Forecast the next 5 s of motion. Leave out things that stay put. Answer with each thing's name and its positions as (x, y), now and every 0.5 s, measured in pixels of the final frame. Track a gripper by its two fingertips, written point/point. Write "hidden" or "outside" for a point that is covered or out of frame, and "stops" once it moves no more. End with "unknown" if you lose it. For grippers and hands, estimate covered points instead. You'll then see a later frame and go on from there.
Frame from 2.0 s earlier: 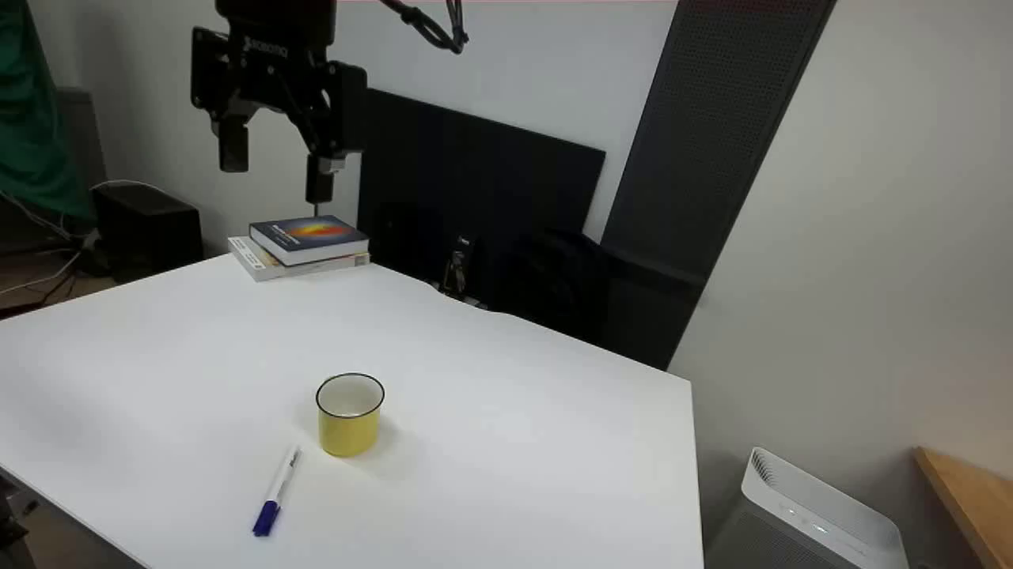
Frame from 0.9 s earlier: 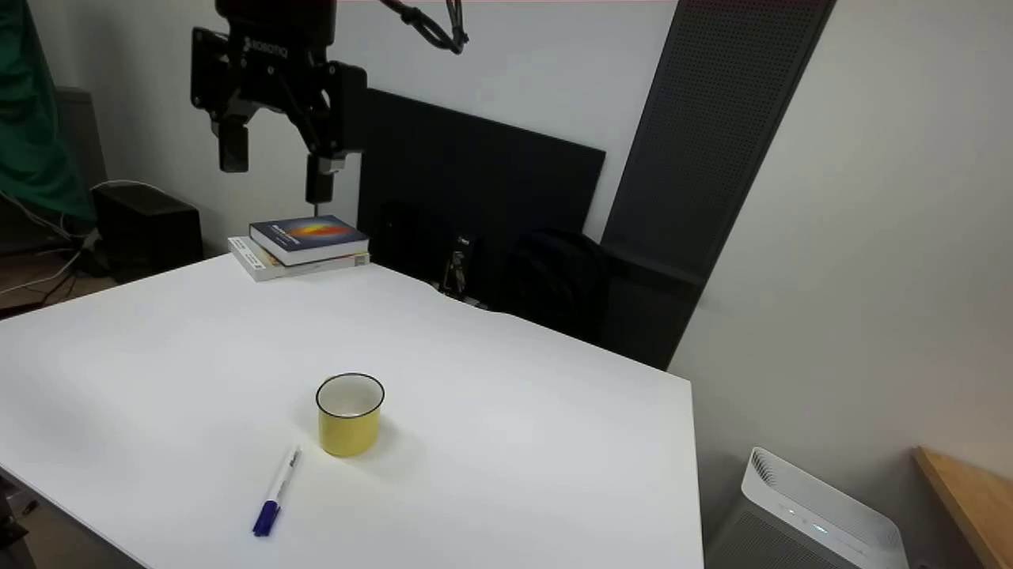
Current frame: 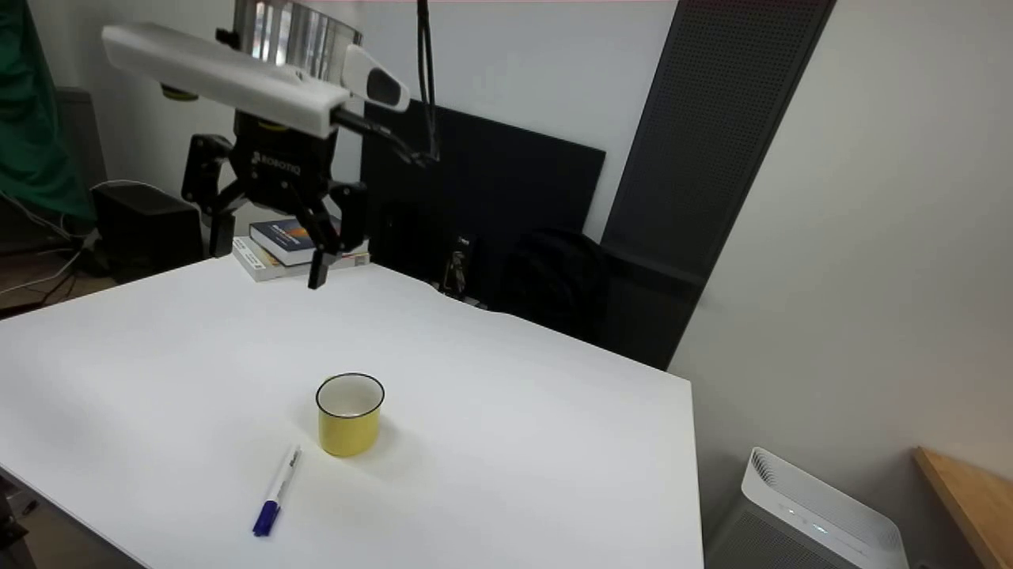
gripper: (315, 282)/(227, 254) (296, 342)/(207, 328) (286, 382)/(197, 371) (287, 381)/(198, 370) (301, 377)/(215, 368) (340, 384)/(264, 381) (358, 409)/(288, 407) (353, 425)/(289, 420) (342, 436)/(280, 431) (338, 441)/(276, 437) (343, 446)/(281, 442)

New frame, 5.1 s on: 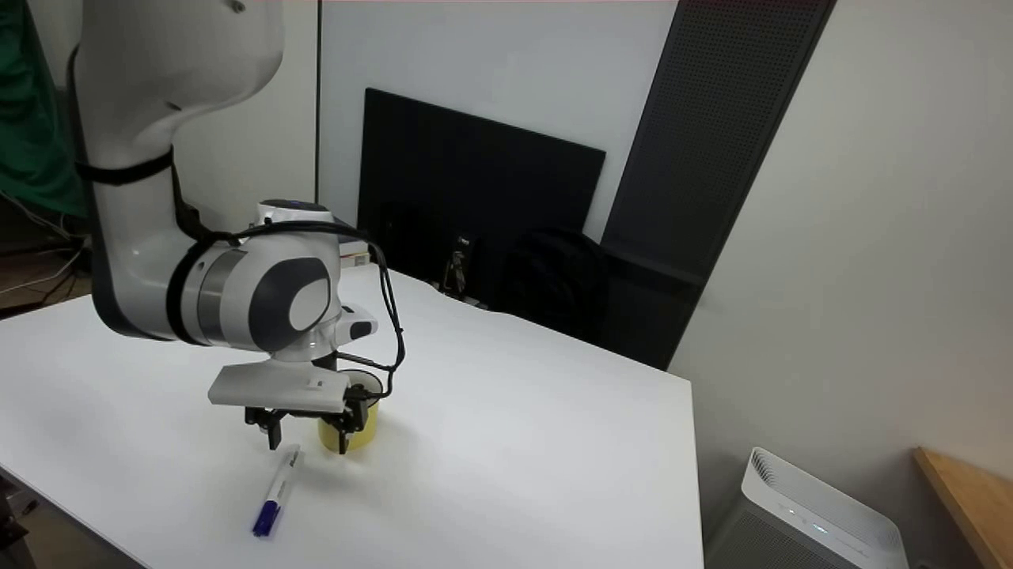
white marker with blue cap: (277, 492) (277, 492) (277, 492) (277, 492) (277, 492) (277, 492) (277, 492) (277, 492) (288, 496) (326, 485) (369, 466)
gripper: (342, 445)/(280, 441) (323, 442)/(260, 437) (317, 444)/(254, 438) (317, 449)/(254, 443) (316, 453)/(253, 446) (315, 455)/(254, 449) (304, 456)/(274, 453) (305, 457)/(290, 455) (318, 464)/(303, 461) (353, 457)/(339, 455) (392, 441)/(378, 439)

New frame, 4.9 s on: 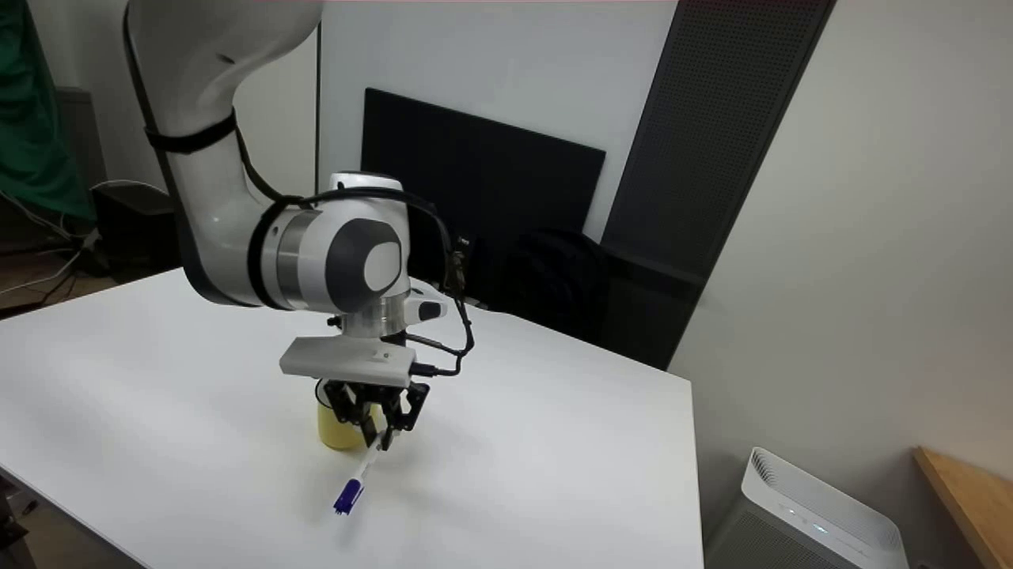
white marker with blue cap: (362, 473) (407, 419) (435, 345) (411, 312) (377, 311) (361, 329) (355, 352) (349, 376) (350, 390) (345, 404) (345, 405)
gripper: (387, 444)/(373, 443) (430, 395)/(416, 394) (458, 321)/(445, 321) (434, 281)/(423, 281) (400, 279)/(389, 278) (378, 297)/(369, 295) (370, 329)/(361, 326) (378, 345)/(369, 342) (379, 357)/(370, 354) (393, 383)/(367, 373) (404, 384)/(366, 373)

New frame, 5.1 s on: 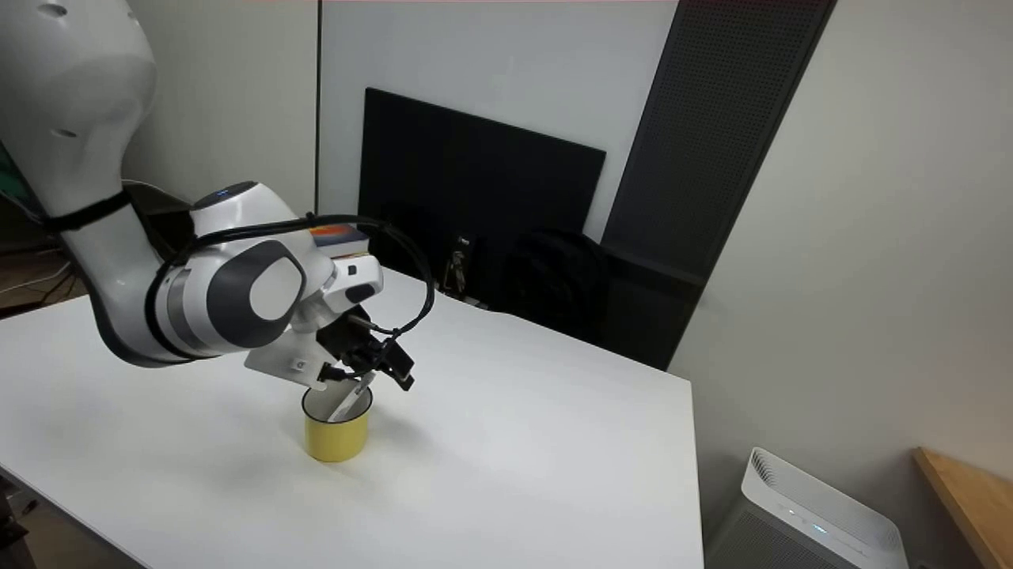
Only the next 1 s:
gripper: (406, 381)/(367, 371) (402, 358)/(358, 349) (368, 341)/(321, 323)

